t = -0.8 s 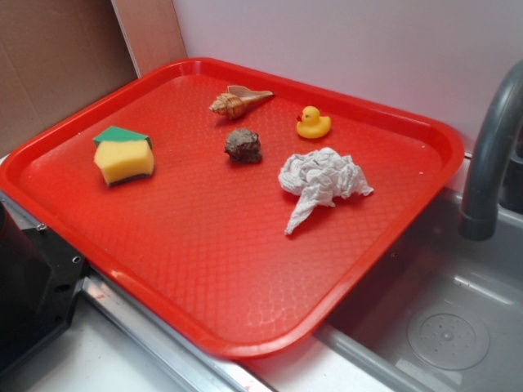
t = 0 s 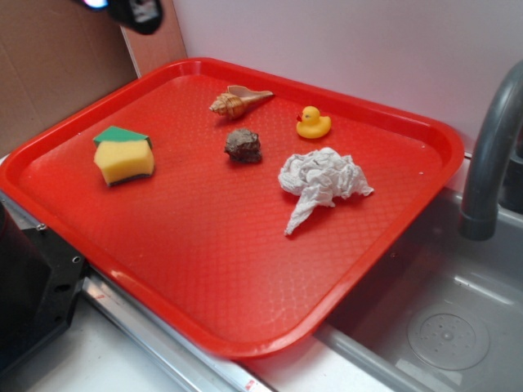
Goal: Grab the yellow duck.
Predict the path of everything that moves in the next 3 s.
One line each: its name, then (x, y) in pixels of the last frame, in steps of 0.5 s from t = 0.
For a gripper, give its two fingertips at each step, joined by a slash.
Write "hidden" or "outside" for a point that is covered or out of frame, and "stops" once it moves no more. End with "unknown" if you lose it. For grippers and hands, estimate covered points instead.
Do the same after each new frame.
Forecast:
yellow rubber duck: (313, 123) (313, 123) (313, 123) (313, 123) (312, 124) (243, 81) (174, 38)
robot's right gripper: (120, 12)/(161, 28) (155, 11)/(197, 33) (215, 67)/(254, 93) (259, 99)/(298, 124) (300, 118)/(339, 140) (304, 127)/(334, 142) (187, 51)/(218, 60)

